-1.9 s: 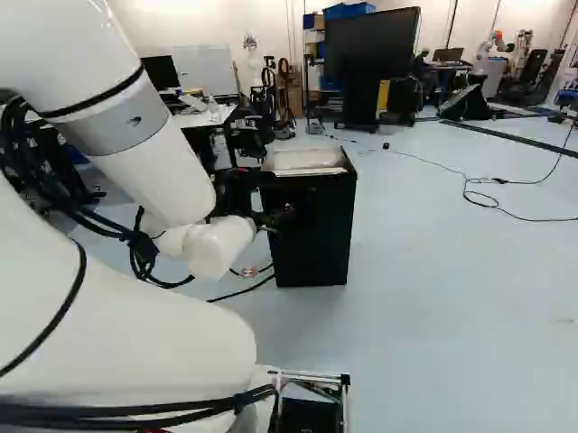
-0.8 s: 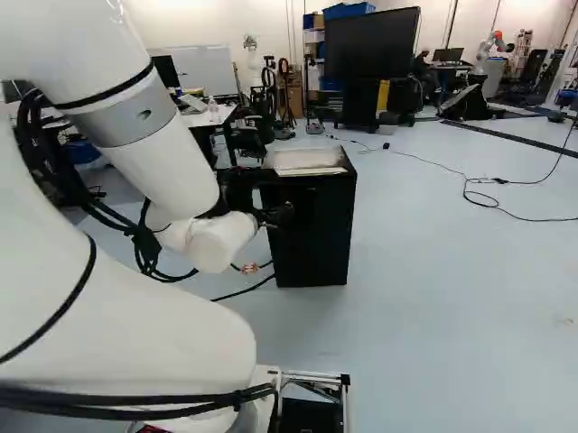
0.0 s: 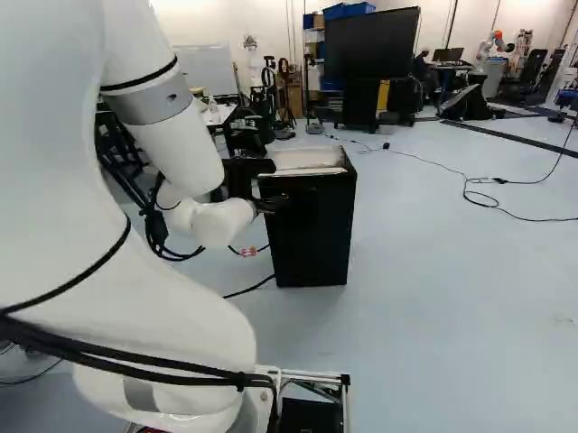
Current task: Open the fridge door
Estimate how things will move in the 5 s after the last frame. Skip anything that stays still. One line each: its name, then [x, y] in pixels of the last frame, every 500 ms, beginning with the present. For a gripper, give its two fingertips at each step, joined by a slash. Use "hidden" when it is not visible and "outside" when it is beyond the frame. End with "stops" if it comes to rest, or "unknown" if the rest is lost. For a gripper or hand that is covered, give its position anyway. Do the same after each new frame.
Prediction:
robot's right gripper: [247, 197]/[284, 197] [241, 192]/[278, 192] [234, 190]/[270, 192] [231, 190]/[266, 193] [231, 193]/[263, 198] [232, 192]/[262, 198] [234, 190]/[261, 197] [234, 184]/[259, 193] [243, 178]/[267, 189] [250, 176]/[272, 189] [249, 179]/[272, 186]

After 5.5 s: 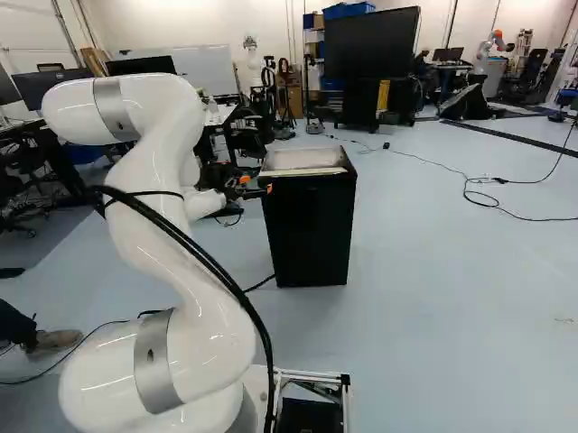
robot's right gripper: [250, 179]/[273, 187] [255, 179]/[277, 187] [260, 180]/[282, 189] [262, 186]/[285, 195] [253, 191]/[276, 199] [244, 188]/[267, 196] [244, 184]/[266, 193] [247, 182]/[268, 191] [253, 181]/[274, 190] [259, 179]/[279, 190] [266, 183]/[285, 194]

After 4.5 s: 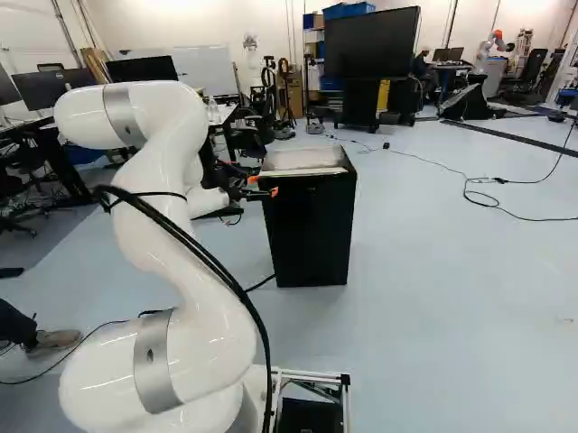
black mini fridge door: [309, 229] [309, 234] [312, 239] [314, 244] [320, 250] [329, 255] [336, 259] [342, 261] [354, 263] [366, 263] [375, 262]
robot's right gripper: [259, 179]/[279, 190] [266, 183]/[285, 194] [272, 191]/[291, 203] [279, 201]/[299, 215] [290, 209]/[308, 224] [304, 216]/[321, 235] [322, 219]/[336, 241] [342, 222]/[351, 248] [363, 226]/[365, 256] [383, 229]/[377, 261] [399, 229]/[386, 261]

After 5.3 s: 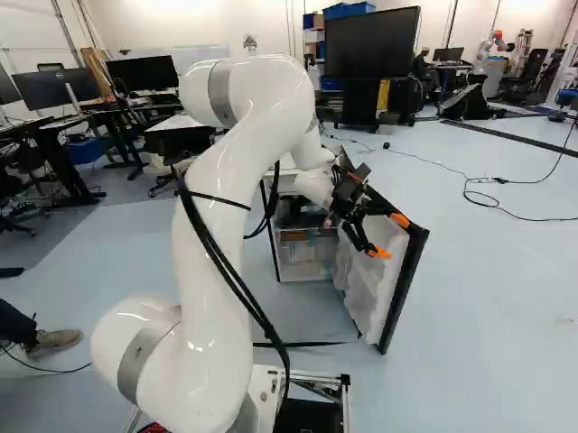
robot's right gripper: [408, 228]/[391, 260] [418, 224]/[398, 255] [405, 221]/[393, 253] [387, 210]/[388, 240] [363, 201]/[376, 226] [336, 196]/[357, 213] [324, 195]/[348, 209] [321, 193]/[346, 207] [313, 189]/[341, 202] [299, 187]/[331, 198] [280, 190]/[315, 197]

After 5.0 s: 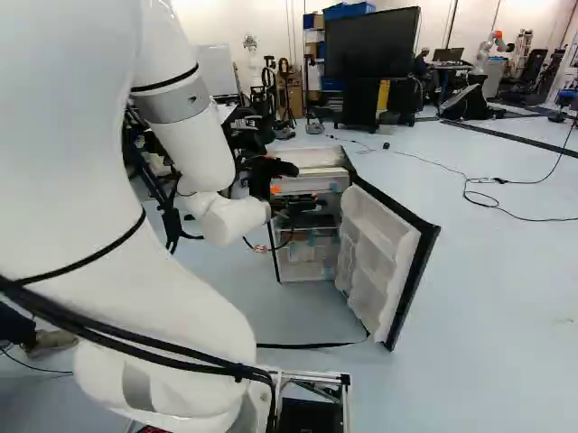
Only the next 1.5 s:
robot's right gripper: [280, 190]/[315, 197] [264, 196]/[302, 201] [253, 203]/[293, 205] [249, 206]/[289, 207]

